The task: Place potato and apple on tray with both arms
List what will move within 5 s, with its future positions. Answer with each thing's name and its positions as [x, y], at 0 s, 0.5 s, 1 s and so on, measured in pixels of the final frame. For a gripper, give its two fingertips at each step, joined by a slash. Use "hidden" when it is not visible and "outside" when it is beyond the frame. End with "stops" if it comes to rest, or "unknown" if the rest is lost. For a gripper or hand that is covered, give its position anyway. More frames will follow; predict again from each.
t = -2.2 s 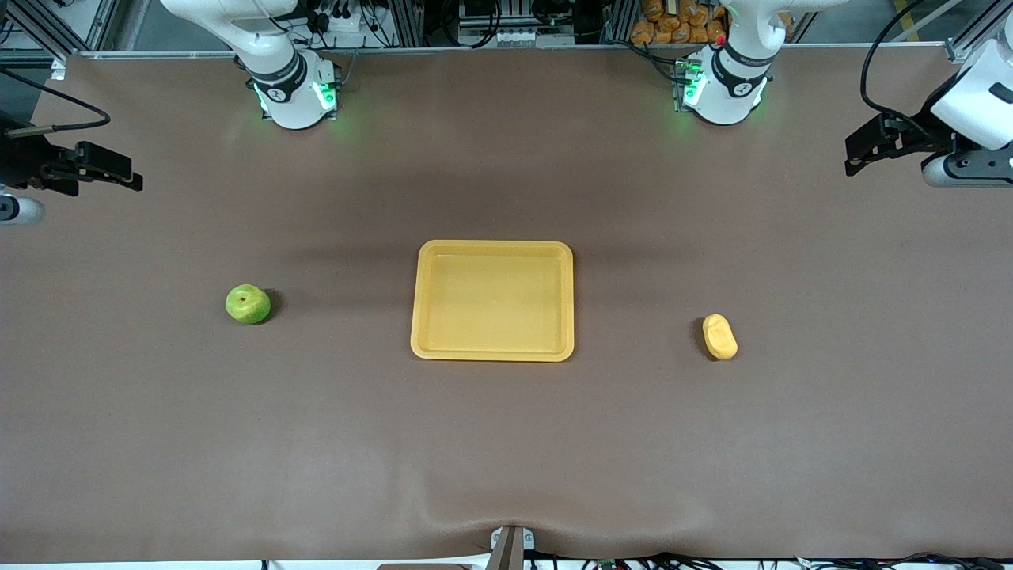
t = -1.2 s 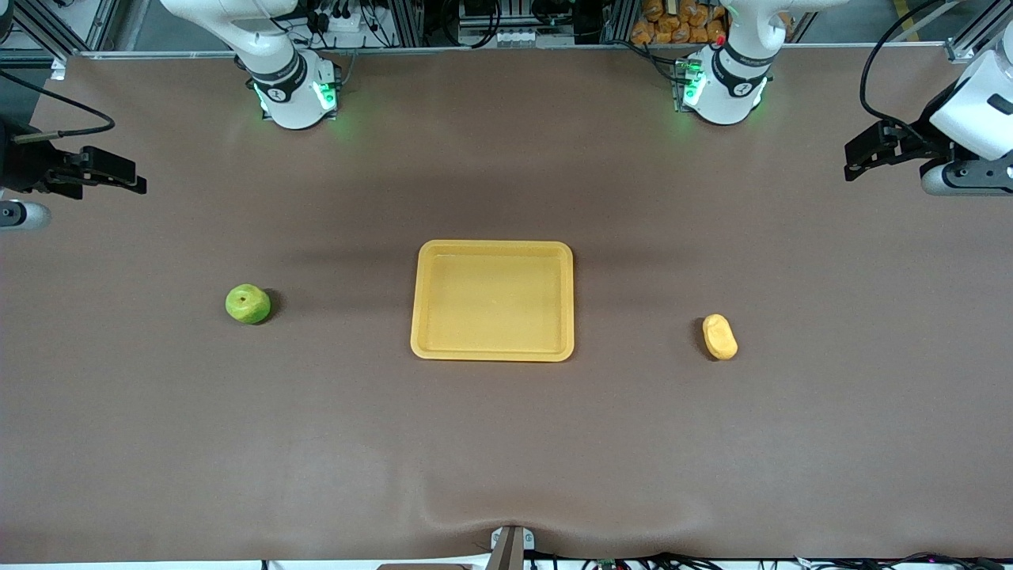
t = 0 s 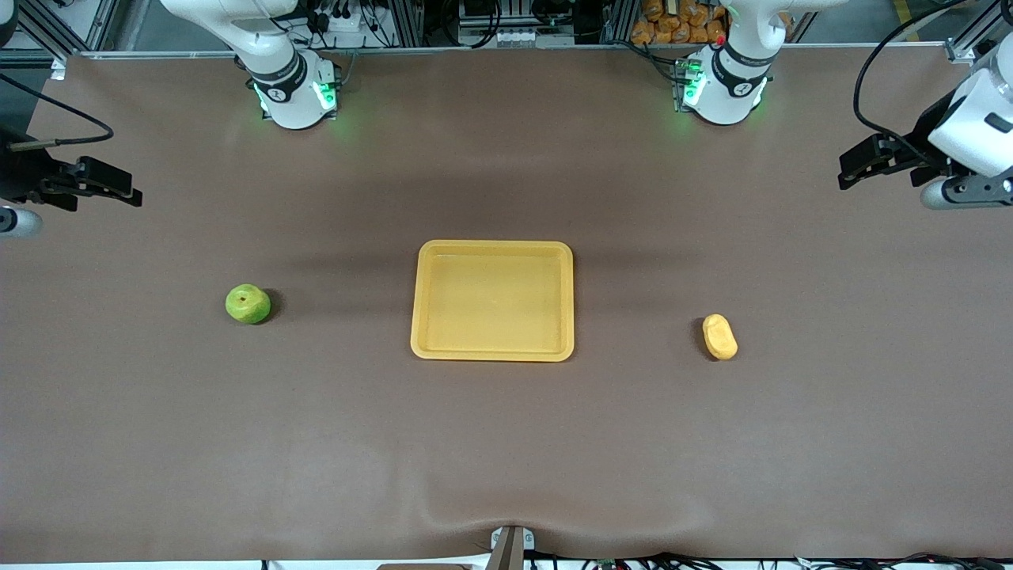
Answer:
yellow potato: [719, 336] [719, 336] [719, 336] [719, 336] [719, 336] [719, 336] [718, 336] [715, 336] [712, 337] [707, 338] [688, 333]
robot's left gripper: [847, 189]/[916, 185] [827, 227]/[892, 225] [800, 273]/[859, 271] [766, 312]/[818, 305] [736, 336]/[783, 329] [707, 351]/[748, 345] [705, 346]/[742, 339] [707, 343]/[740, 336] [703, 341]/[726, 336] [701, 345]/[725, 340] [678, 341]/[703, 338]
robot's right gripper: [80, 205]/[139, 200] [68, 205]/[129, 201] [77, 206]/[137, 202] [115, 244]/[170, 238] [174, 277]/[222, 270] [209, 298]/[254, 294] [197, 296]/[241, 293] [176, 290]/[219, 288] [190, 288]/[232, 285] [207, 299]/[249, 296] [211, 305]/[252, 303]

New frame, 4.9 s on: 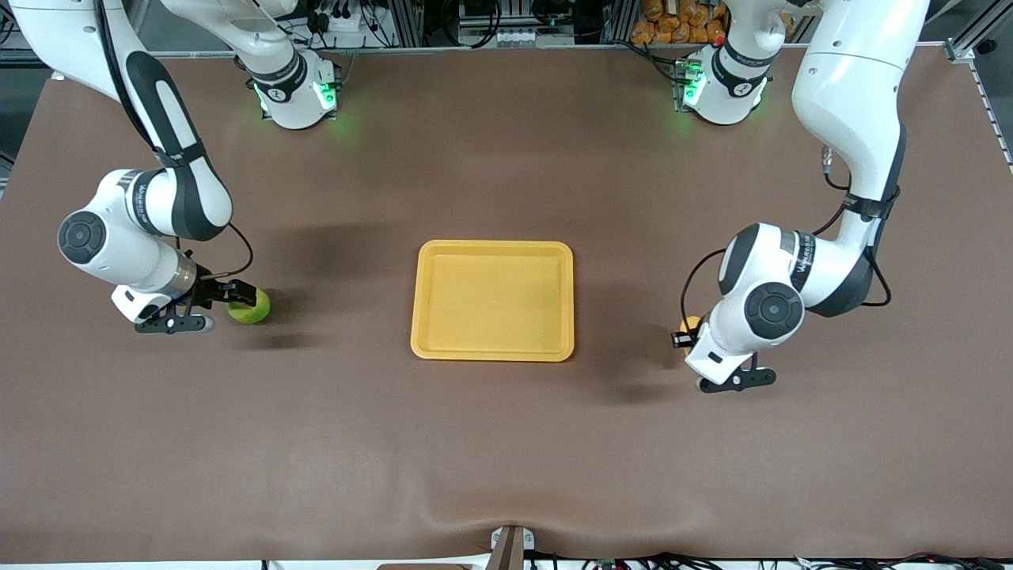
green apple: [247, 304] [247, 304] [247, 304] [247, 304] [247, 304] [249, 305] [251, 305] [260, 305] [282, 306] [319, 312] [393, 312]
yellow potato: [695, 336] [668, 326] hidden hidden hidden hidden hidden [552, 304] stops
robot's left gripper: [686, 344]/[711, 340] [657, 335]/[682, 331] [600, 317]/[625, 314] [555, 302]/[580, 300] [540, 302]/[565, 299] [541, 304]/[564, 303] [534, 309]/[575, 307] [570, 332]/[616, 329] [696, 335]/[752, 329] [763, 302]/[824, 294] [810, 253]/[875, 245]
robot's right gripper: [211, 304]/[252, 302] [212, 307]/[253, 304] [213, 307]/[254, 304] [214, 307]/[255, 305] [219, 311]/[259, 310] [233, 305]/[272, 303] [236, 306]/[271, 304] [241, 308]/[276, 302] [264, 316]/[297, 297] [303, 331]/[328, 298] [384, 331]/[400, 295]

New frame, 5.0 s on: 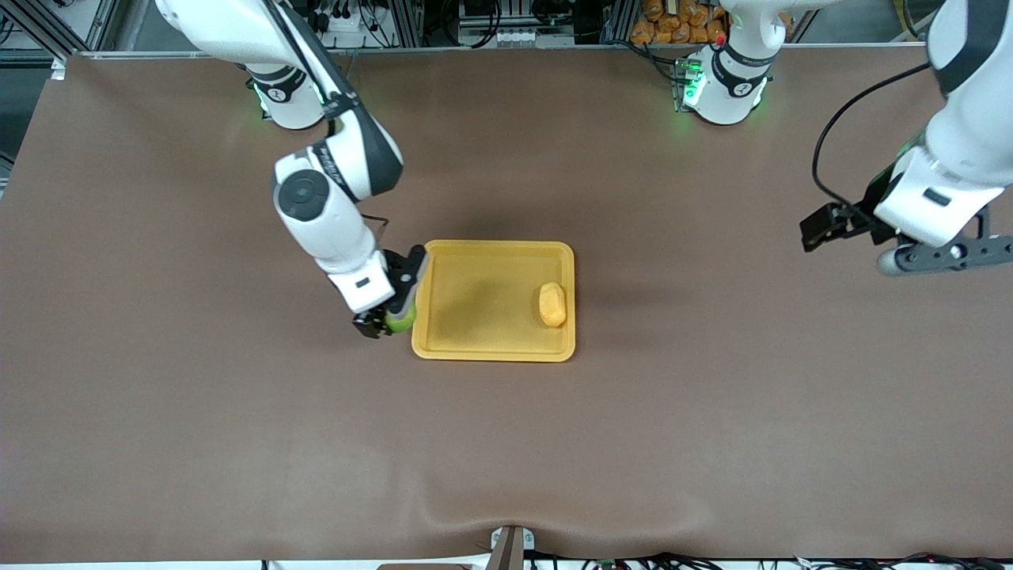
green apple: [396, 312] [436, 304] [452, 298] stops
robot's left gripper: [812, 250]/[876, 243] [829, 219]/[895, 210] [852, 208]/[920, 200] [854, 189]/[924, 182] [849, 188]/[917, 182] [857, 190]/[924, 182] [861, 189]/[928, 181] [858, 188]/[926, 180] [856, 181]/[924, 174] [850, 179]/[918, 173] [848, 178]/[916, 172]
robot's right gripper: [387, 331]/[403, 295] [432, 324]/[440, 288] [451, 312]/[459, 278] [451, 313]/[461, 275] [425, 297]/[442, 259] [363, 291]/[390, 252] [250, 309]/[290, 274] [155, 328]/[194, 285] [95, 284]/[151, 259] [94, 232]/[151, 232] [94, 211]/[149, 216]

